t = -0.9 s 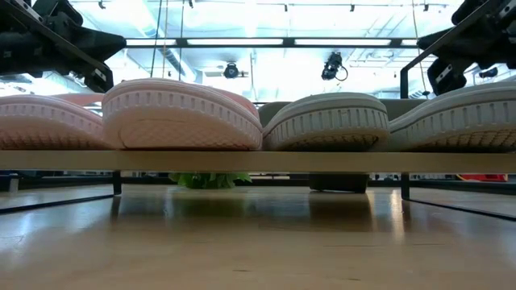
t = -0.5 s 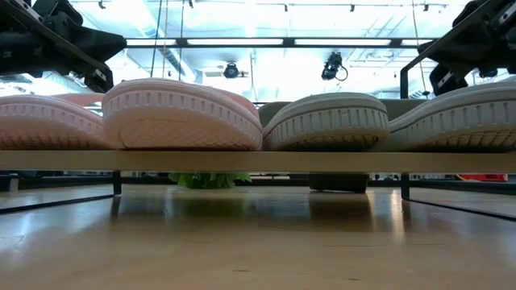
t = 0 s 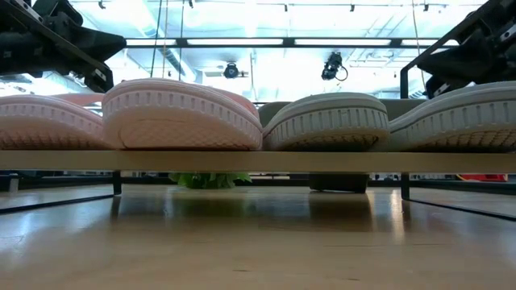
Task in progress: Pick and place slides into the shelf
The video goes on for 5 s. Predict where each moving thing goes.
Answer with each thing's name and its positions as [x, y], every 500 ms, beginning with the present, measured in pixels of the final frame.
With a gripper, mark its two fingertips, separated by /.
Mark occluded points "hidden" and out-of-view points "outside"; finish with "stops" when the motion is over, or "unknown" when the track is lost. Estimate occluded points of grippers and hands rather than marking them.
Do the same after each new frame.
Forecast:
robot's right gripper: [419, 61]/[419, 61] [416, 62]/[416, 62] [416, 68]/[415, 69] stops

